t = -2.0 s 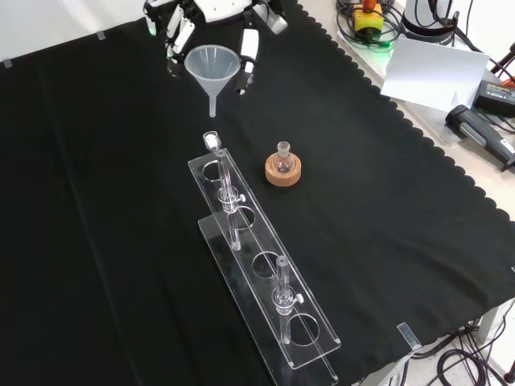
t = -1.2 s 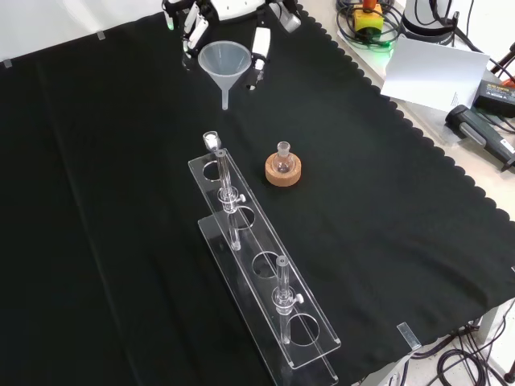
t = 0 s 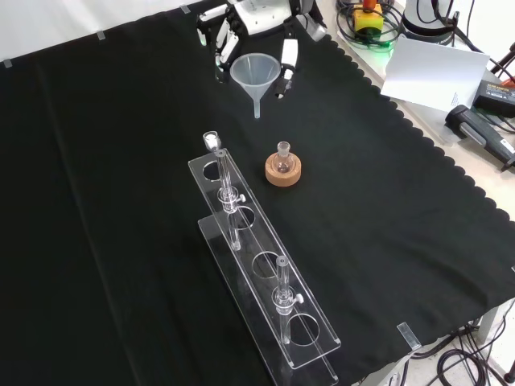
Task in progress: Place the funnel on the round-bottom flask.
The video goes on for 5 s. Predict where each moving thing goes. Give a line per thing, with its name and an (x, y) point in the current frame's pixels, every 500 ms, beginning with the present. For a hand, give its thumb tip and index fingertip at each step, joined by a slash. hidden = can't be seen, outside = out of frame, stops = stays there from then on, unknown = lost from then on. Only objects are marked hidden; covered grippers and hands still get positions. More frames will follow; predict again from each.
translucent plastic funnel: (255, 78) (263, 75) (273, 82) (275, 90) (278, 96) (280, 101) (282, 105) (282, 108) (281, 109) stops
white five-fingered robot hand: (279, 96)/(221, 80) (285, 92)/(230, 76) (295, 98)/(241, 84) (298, 106)/(244, 93) (301, 111)/(247, 101) (303, 115)/(249, 107) (306, 120)/(251, 112) (306, 123)/(251, 115) (305, 124)/(250, 116) (303, 125)/(249, 117) (301, 127)/(247, 118)

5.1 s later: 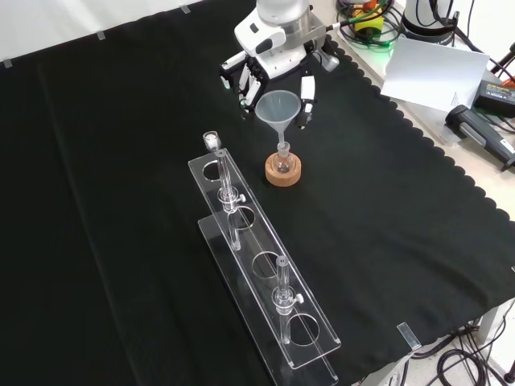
translucent plastic funnel: (278, 113) (274, 111) (273, 108) (276, 113) (279, 119) (282, 123) (283, 128) stops
white five-fingered robot hand: (301, 127)/(247, 118) (296, 124)/(243, 116) (295, 122)/(242, 113) (298, 127)/(244, 118) (301, 132)/(248, 124) (304, 137)/(251, 129) (305, 142)/(253, 134) (304, 145)/(252, 137) (303, 143)/(251, 137) (305, 142)/(253, 138) (302, 142)/(243, 140)

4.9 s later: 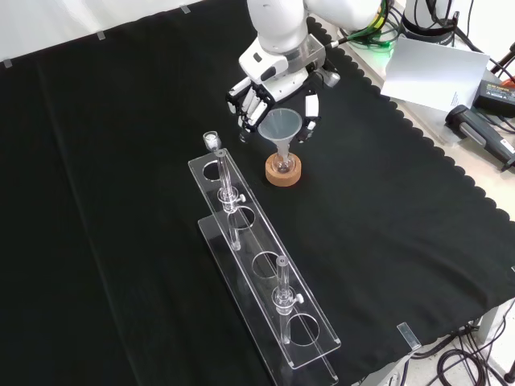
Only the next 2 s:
white five-fingered robot hand: (300, 142)/(245, 141) (311, 143)/(236, 136) (309, 124)/(230, 116) (308, 104)/(223, 97) (307, 92)/(220, 85)

